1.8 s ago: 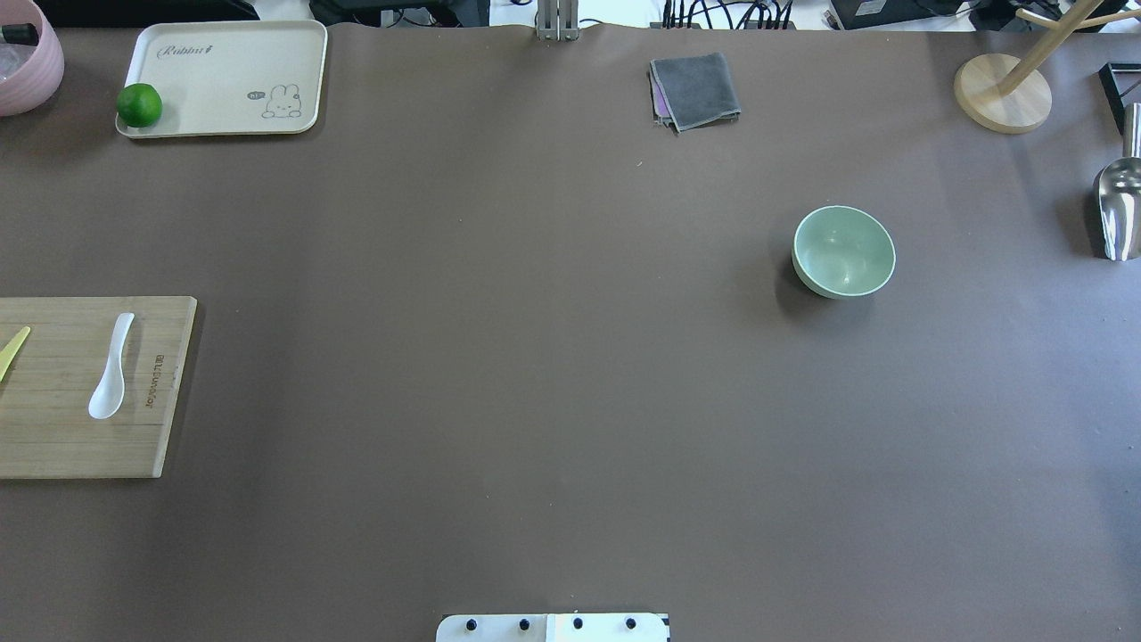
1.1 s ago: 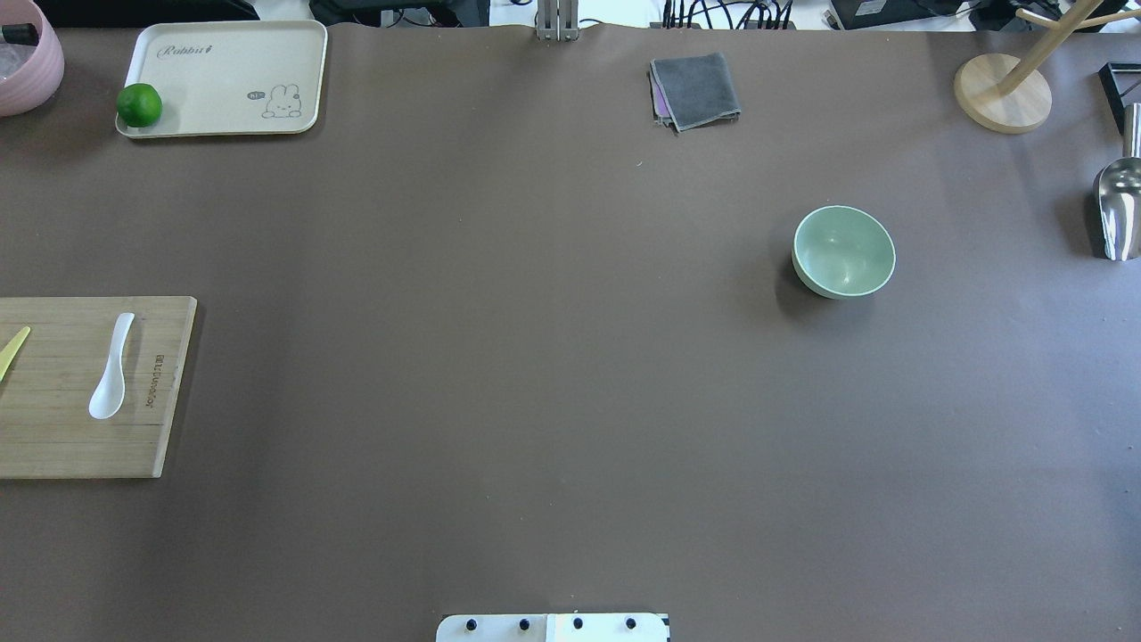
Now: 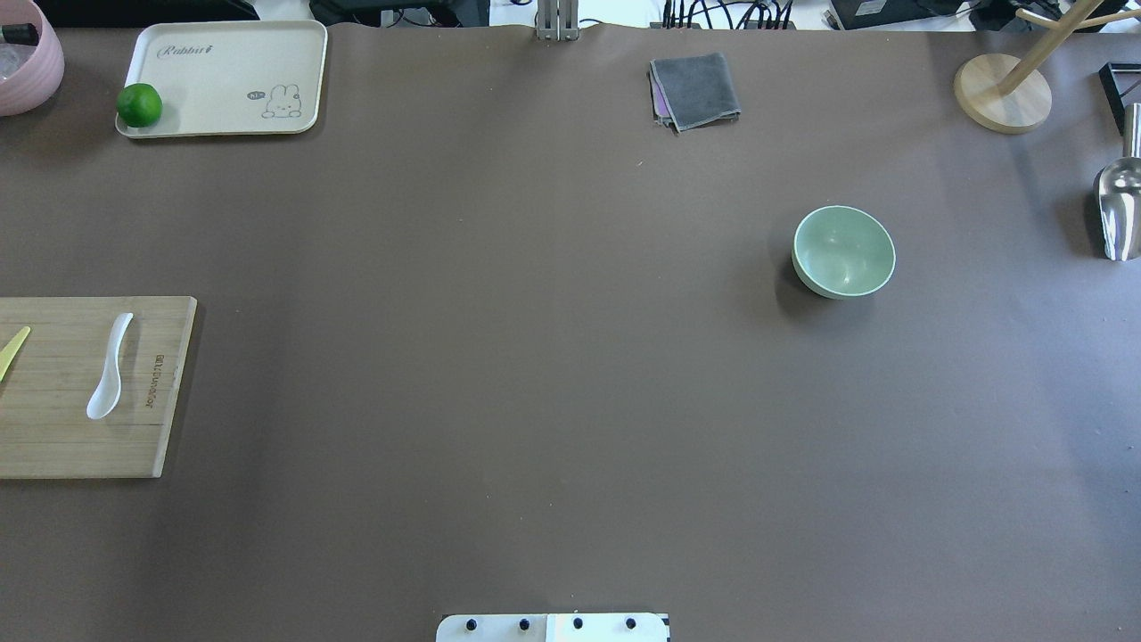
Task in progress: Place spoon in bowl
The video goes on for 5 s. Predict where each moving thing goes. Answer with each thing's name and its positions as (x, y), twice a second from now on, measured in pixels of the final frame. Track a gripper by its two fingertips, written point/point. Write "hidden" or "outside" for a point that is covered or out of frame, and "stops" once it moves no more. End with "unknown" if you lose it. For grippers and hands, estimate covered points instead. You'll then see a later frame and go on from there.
light green bowl: (843, 251) (843, 251) (843, 251) (843, 251) (843, 251) (843, 251) (843, 251) (842, 251) (835, 249) (828, 248) (806, 251)
robot's left gripper: outside outside outside outside outside outside outside outside outside outside outside/(4, 315)
robot's right gripper: outside outside outside outside (1129, 290)/outside (992, 280)/(1047, 268) (896, 265)/(950, 259) (867, 258)/(916, 254) (862, 258)/(904, 255) (869, 261)/(884, 260) (849, 248)/(851, 248)

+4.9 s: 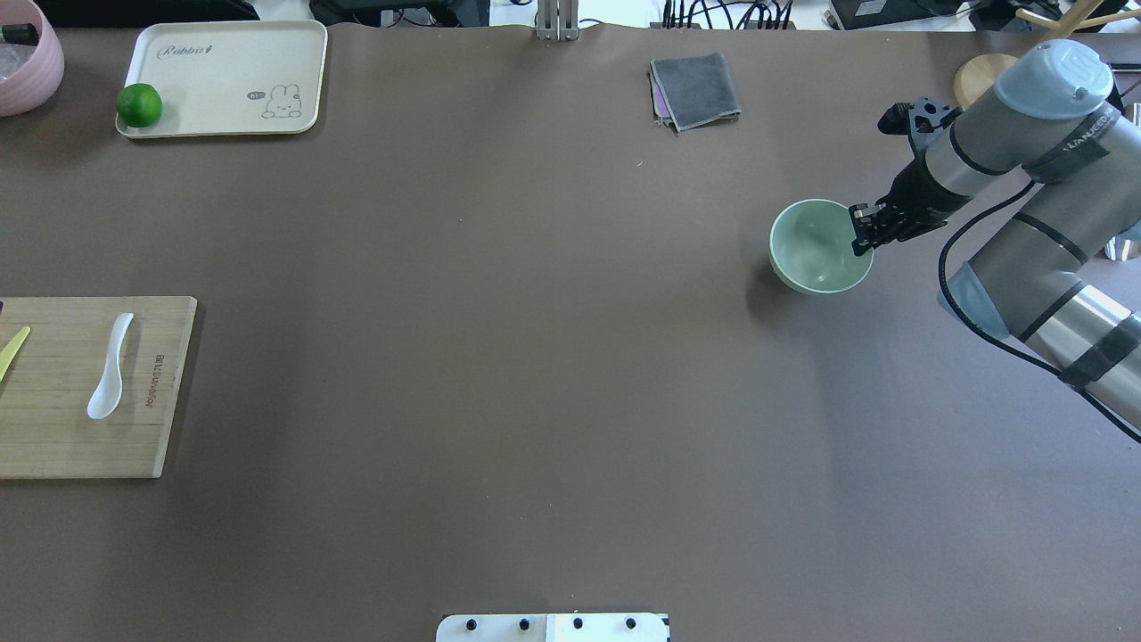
light green bowl: (822, 246) (724, 278) (623, 338) (586, 376) (576, 388) (569, 397) stops
white soup spoon: (109, 371) (109, 371) (109, 371) (109, 371) (109, 371) (109, 371) (117, 370) (130, 360) (238, 322) (386, 325) (531, 371)
robot's left gripper: outside outside/(48, 327) (32, 339)/(90, 337) (71, 341)/(125, 339) (91, 334)/(141, 333) (105, 341)/(150, 342) (122, 345)/(139, 346) (149, 333)/(154, 334) (265, 285)/(271, 284) (432, 304)/(438, 302) (538, 336)/(544, 334)
robot's right gripper: (856, 250)/(858, 250) (770, 272)/(773, 273) (665, 348)/(668, 349) (628, 387)/(631, 388) (621, 399)/(624, 399) (615, 403)/(618, 404) (594, 394)/(630, 397) (588, 375)/(656, 384) (677, 328)/(745, 337) (808, 295)/(873, 296) (903, 301)/(965, 293)

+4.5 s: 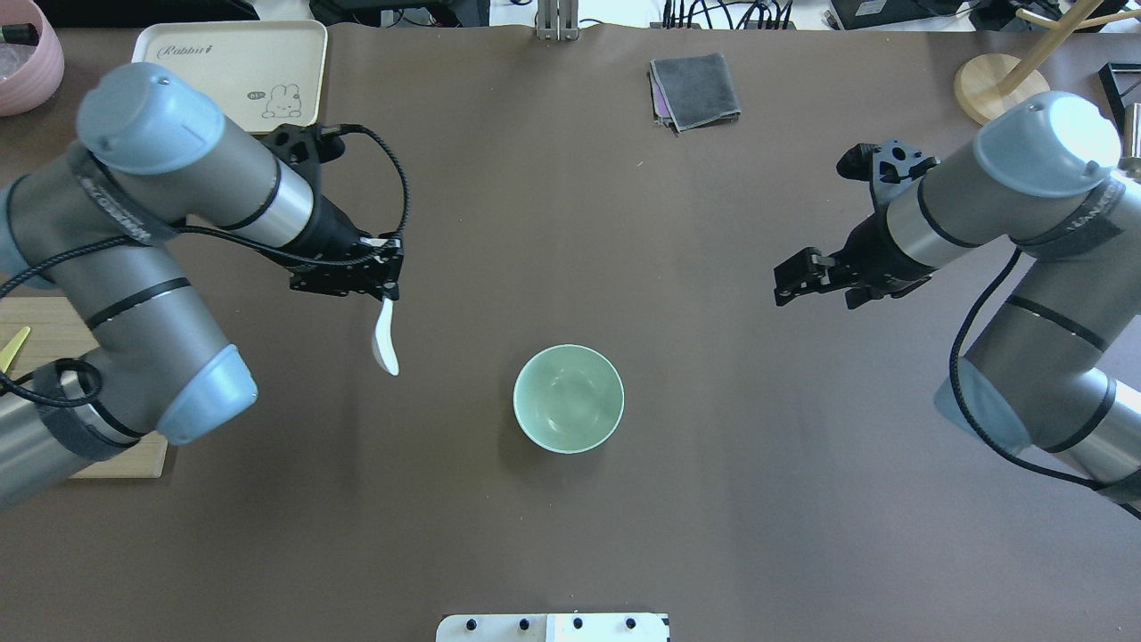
white soup spoon: (385, 325) (529, 371) (551, 378) stops
robot's left gripper: (431, 303)/(436, 302) (538, 336)/(544, 334) (525, 349)/(563, 339) (372, 328)/(441, 327) (148, 278)/(215, 299) outside/(2, 307) outside outside outside outside outside
robot's right gripper: (807, 295)/(872, 296) (902, 301)/(965, 293) (929, 303)/(992, 295) (964, 300)/(1026, 289) (1028, 294)/(1089, 279) (1105, 296)/outside outside outside outside stops

